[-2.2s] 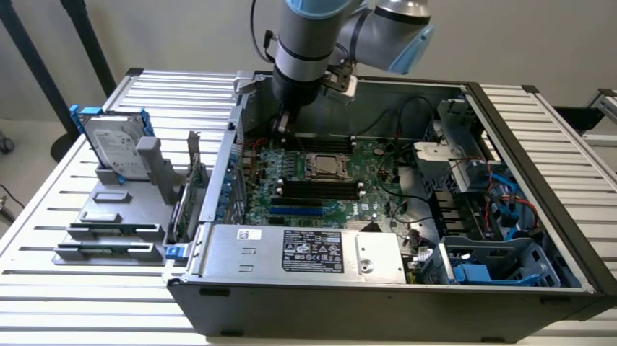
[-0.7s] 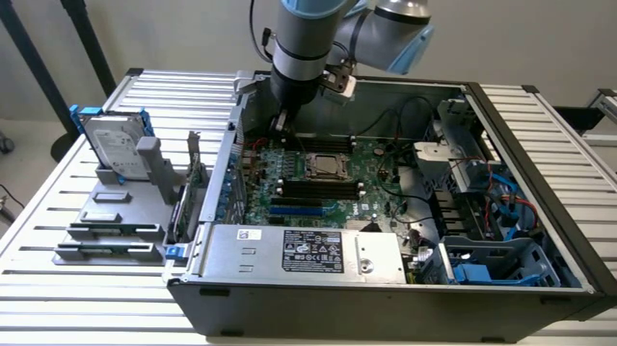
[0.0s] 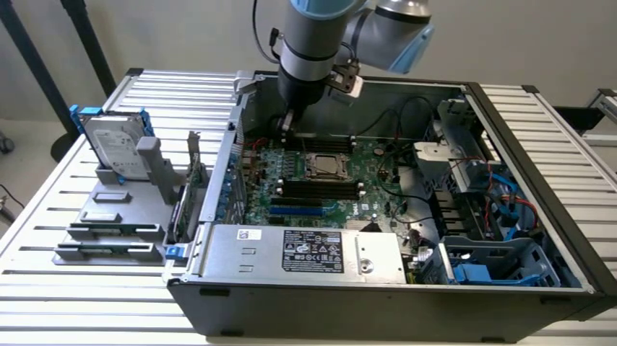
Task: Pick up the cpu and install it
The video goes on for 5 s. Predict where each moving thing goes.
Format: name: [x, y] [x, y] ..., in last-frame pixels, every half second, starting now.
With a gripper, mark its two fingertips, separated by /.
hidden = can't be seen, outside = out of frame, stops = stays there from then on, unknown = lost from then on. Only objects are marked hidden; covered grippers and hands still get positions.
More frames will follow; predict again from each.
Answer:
metal CPU socket lever: [303, 140] [306, 140] [309, 141] [312, 141] [315, 142] stops
gripper: [291, 133]/[291, 133] [297, 132]/[297, 132] [302, 132]/[303, 132] [305, 132]/[305, 131] [306, 132]/[306, 132] [306, 135]/[306, 135] [307, 137]/[308, 137] [309, 138]/[310, 138] [307, 141]/[307, 141] stops

